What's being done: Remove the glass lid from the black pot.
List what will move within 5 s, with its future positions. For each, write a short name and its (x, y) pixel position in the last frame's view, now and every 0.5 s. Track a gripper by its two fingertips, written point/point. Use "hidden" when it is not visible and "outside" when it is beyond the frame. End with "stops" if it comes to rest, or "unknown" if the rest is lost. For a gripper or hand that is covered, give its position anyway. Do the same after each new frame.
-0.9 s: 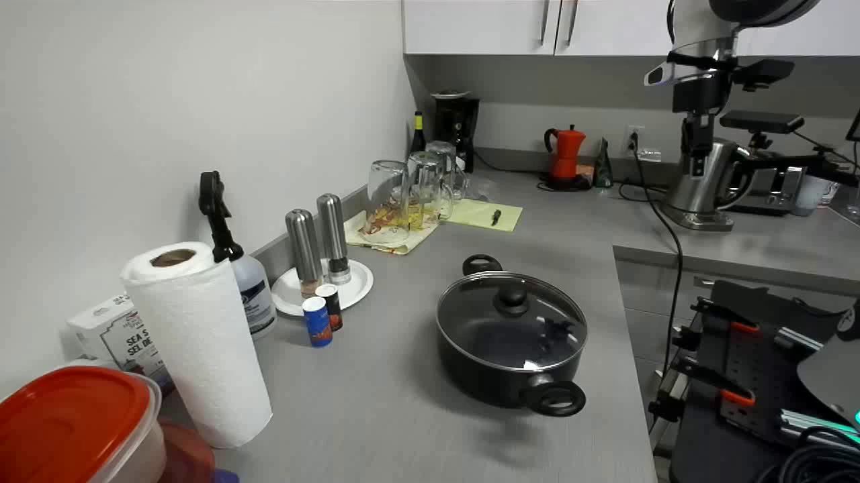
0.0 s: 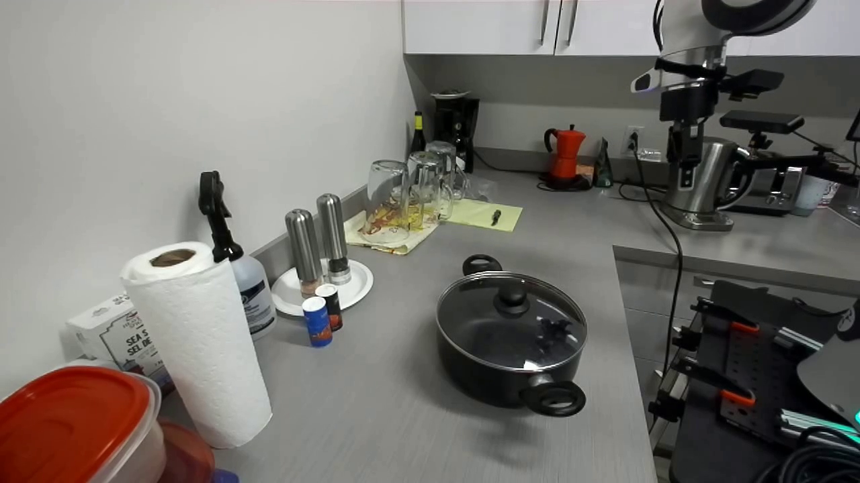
glass pot lid: (512, 321) (512, 321) (512, 321) (512, 321) (512, 321) (512, 321) (510, 318) (513, 301) (541, 263) (560, 244) (565, 263)
gripper: (675, 182)/(684, 190) (636, 202)/(647, 216) (593, 228)/(603, 251) (549, 255)/(558, 281) (517, 278)/(525, 306) (506, 289)/(511, 314) (504, 291)/(508, 307) (503, 273)/(506, 288) (531, 230)/(530, 242) (572, 213)/(565, 220) (585, 227)/(575, 231)

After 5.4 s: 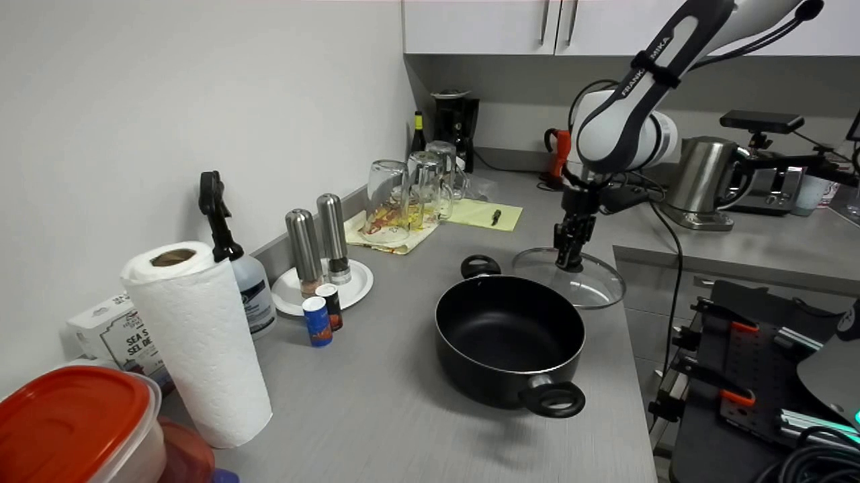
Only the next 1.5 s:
gripper: (573, 259)/(562, 264) (565, 277)/(555, 284) (564, 273)/(549, 283) (560, 259)/(541, 270)

